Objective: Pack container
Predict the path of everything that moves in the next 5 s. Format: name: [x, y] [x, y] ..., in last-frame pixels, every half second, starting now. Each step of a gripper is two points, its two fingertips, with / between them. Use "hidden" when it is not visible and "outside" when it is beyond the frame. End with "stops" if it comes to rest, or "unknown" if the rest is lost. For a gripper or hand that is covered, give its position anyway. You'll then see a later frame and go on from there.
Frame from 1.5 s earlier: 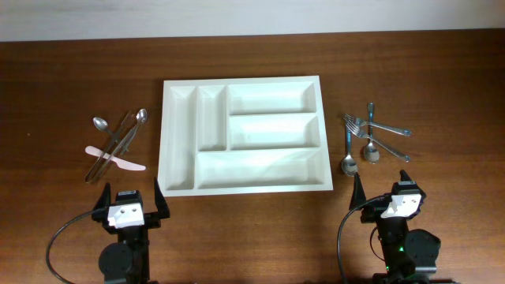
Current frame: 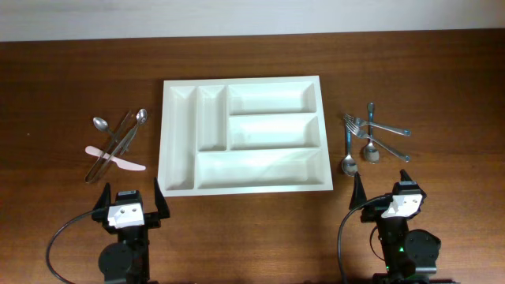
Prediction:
robot's right gripper: [357, 173]/[400, 171] [364, 169]/[406, 170] [374, 119]/[421, 122] [361, 105]/[401, 112] [382, 114]/[418, 128] [367, 132]/[402, 136] [332, 135]/[363, 133] [335, 142]/[363, 142] [339, 142]/[366, 143] [341, 150]/[363, 152] [340, 148]/[365, 150]

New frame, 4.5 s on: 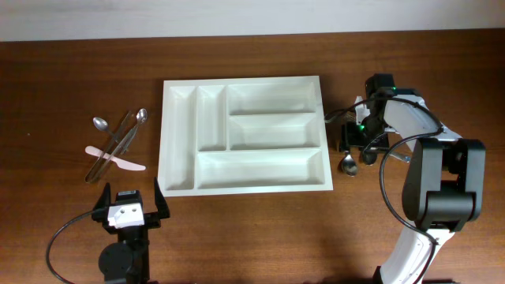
metal spoon: [349, 151] [349, 151] [349, 151] [349, 151] [349, 151] [349, 151] [349, 151] [348, 151] [348, 148] [340, 132] [331, 113]
robot's right gripper: [341, 150]/[363, 152] [340, 148]/[365, 150] [337, 146]/[365, 148] [326, 145]/[354, 145] [327, 145]/[353, 146] [331, 146]/[354, 148] [342, 147]/[351, 148] [347, 149]/[347, 149] [347, 147]/[348, 147] [351, 122]/[351, 122] [341, 105]/[341, 105]

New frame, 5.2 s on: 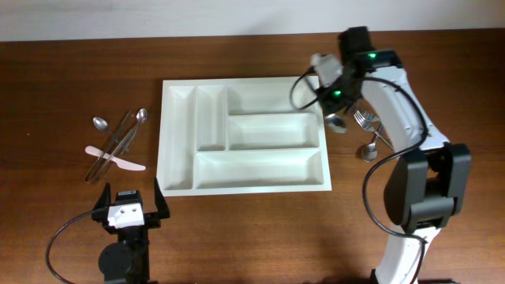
metal spoon: [327, 106] [288, 119] [271, 131] [271, 138] stops
robot's right gripper: [316, 105]/[316, 105] [275, 124]/[275, 124] [271, 131]/[271, 127] [269, 127]/[274, 104] [331, 110]/[360, 106] [374, 116]/[406, 123] [367, 146]/[397, 145] [363, 142]/[392, 144] [359, 146]/[385, 154] [356, 153]/[372, 159] [359, 154]/[369, 157]

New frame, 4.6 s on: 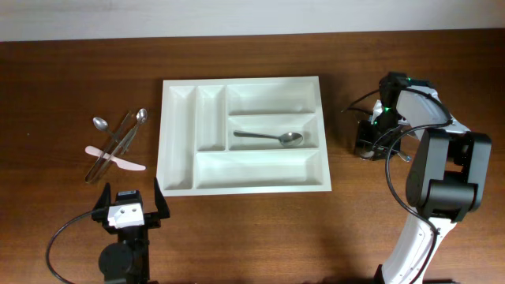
metal spoon: [376, 134] [375, 133] [374, 128] [374, 126] [373, 126] [373, 131] [371, 134] [368, 129] [365, 122] [361, 115] [361, 106]
metal fork: hidden [387, 122] [385, 122] [385, 121] [385, 121] [385, 121] [385, 121] [382, 116] [377, 111] [373, 105] [374, 95]
metal fork: [380, 136] [380, 133] [381, 131] [382, 128] [383, 127] [383, 127] [383, 127] [379, 122] [375, 116] [370, 110] [369, 104]
robot's right gripper: [356, 153]/[372, 158] [359, 154]/[368, 157] [361, 147]/[377, 152] [362, 132]/[379, 136] [369, 133]/[376, 135] [372, 136]/[373, 137] [372, 140]/[372, 140] [363, 137]/[364, 137] [360, 121]/[360, 121] [360, 120]/[360, 120] [361, 109]/[362, 109]

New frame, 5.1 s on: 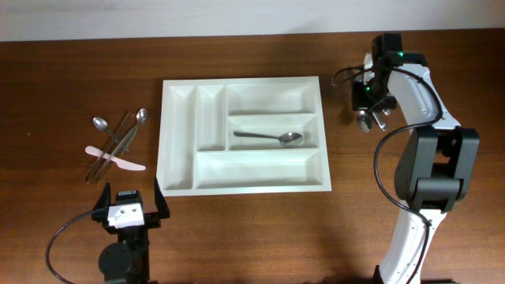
metal spoon: [361, 104] [362, 106] [361, 115] [362, 121] [363, 126] stops
metal fork: [374, 93] [375, 94] [373, 104] [373, 107] [373, 111] [372, 111] [370, 110] [368, 108] stops
metal fork: [369, 103] [370, 103] [369, 109] [370, 112] [370, 115] [370, 118] [370, 117] [371, 113] stops
robot's right gripper: [361, 107]/[362, 107] [363, 110]/[363, 110] [361, 121]/[361, 121] [364, 133]/[364, 133] [355, 131]/[376, 132] [356, 120]/[377, 120] [366, 118]/[391, 117] [372, 117]/[398, 114] [369, 103]/[393, 107] [369, 89]/[384, 107] [357, 94]/[368, 115]

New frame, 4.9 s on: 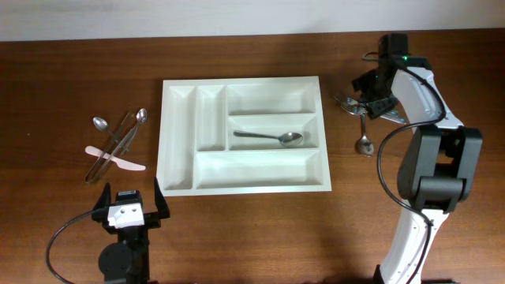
robot's right gripper: [358, 92]/[369, 112] [362, 104]/[373, 124] [371, 103]/[381, 122] [369, 108]/[379, 126] [362, 112]/[372, 130] [364, 111]/[374, 131] [363, 100]/[373, 121] [356, 81]/[365, 99] [360, 75]/[372, 93] [363, 82]/[375, 100] [360, 89]/[373, 106]

